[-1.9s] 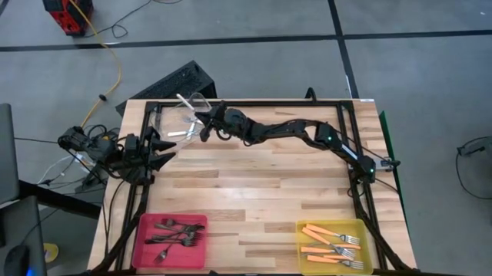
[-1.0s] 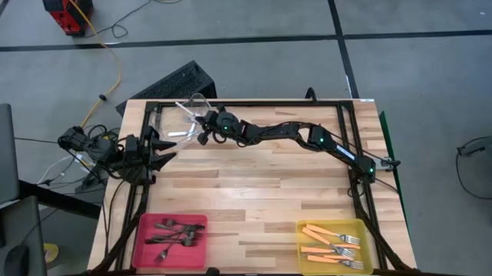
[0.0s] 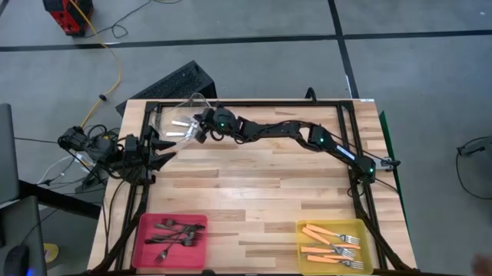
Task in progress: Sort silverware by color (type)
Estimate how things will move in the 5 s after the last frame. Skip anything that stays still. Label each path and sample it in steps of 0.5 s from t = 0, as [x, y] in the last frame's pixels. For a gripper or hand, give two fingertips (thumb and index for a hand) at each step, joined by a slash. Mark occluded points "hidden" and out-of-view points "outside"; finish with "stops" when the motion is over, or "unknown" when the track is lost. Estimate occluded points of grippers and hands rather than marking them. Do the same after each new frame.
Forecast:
hand on the right: [478, 258]/[474, 264] [454, 191]/[450, 198] [429, 125]/[427, 133] outside outside outside outside outside outside outside outside
robot's right gripper: [193, 117]/[194, 115] [191, 115]/[192, 113] [221, 109]/[222, 106] [250, 104]/[250, 101] [288, 93]/[288, 90] [321, 103]/[322, 100] [341, 117]/[342, 115] [353, 131]/[353, 129] [358, 134]/[358, 131] [346, 134]/[345, 132] [322, 141]/[321, 139]

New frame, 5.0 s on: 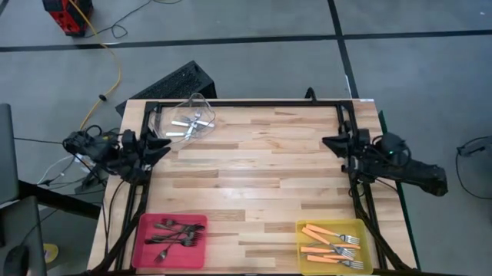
robot's left gripper: [171, 141]/[170, 148] [172, 139]/[173, 145] [175, 139]/[177, 145] [184, 149]/[186, 155] [186, 151]/[188, 158] [190, 159]/[190, 167] [190, 162]/[191, 169] [190, 180]/[187, 189] [188, 169]/[187, 177] [189, 172]/[187, 180] [190, 161]/[190, 169]
robot's right gripper: [322, 141]/[321, 139] [316, 144]/[316, 142] [312, 147]/[312, 145] [309, 148]/[309, 146] [307, 150]/[307, 148] [307, 153]/[307, 151] [305, 166]/[304, 164] [303, 169]/[302, 167] [307, 149]/[307, 146] stops

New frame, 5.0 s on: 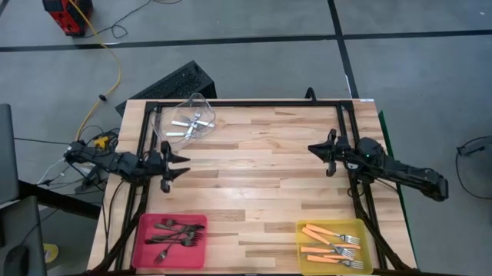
robot's left gripper: [190, 161]/[190, 169] [189, 158]/[190, 166] [190, 167]/[190, 175] [192, 170]/[189, 178] [192, 170]/[189, 178] [191, 170]/[189, 178] [191, 171]/[189, 179] [191, 172]/[188, 180] [192, 165]/[191, 173] stops
robot's right gripper: [307, 149]/[307, 147] [307, 149]/[307, 147] [307, 149]/[307, 147] [309, 167]/[308, 165] [307, 168]/[306, 166] [310, 172]/[309, 170] [314, 167]/[313, 164] [307, 162]/[307, 160] stops

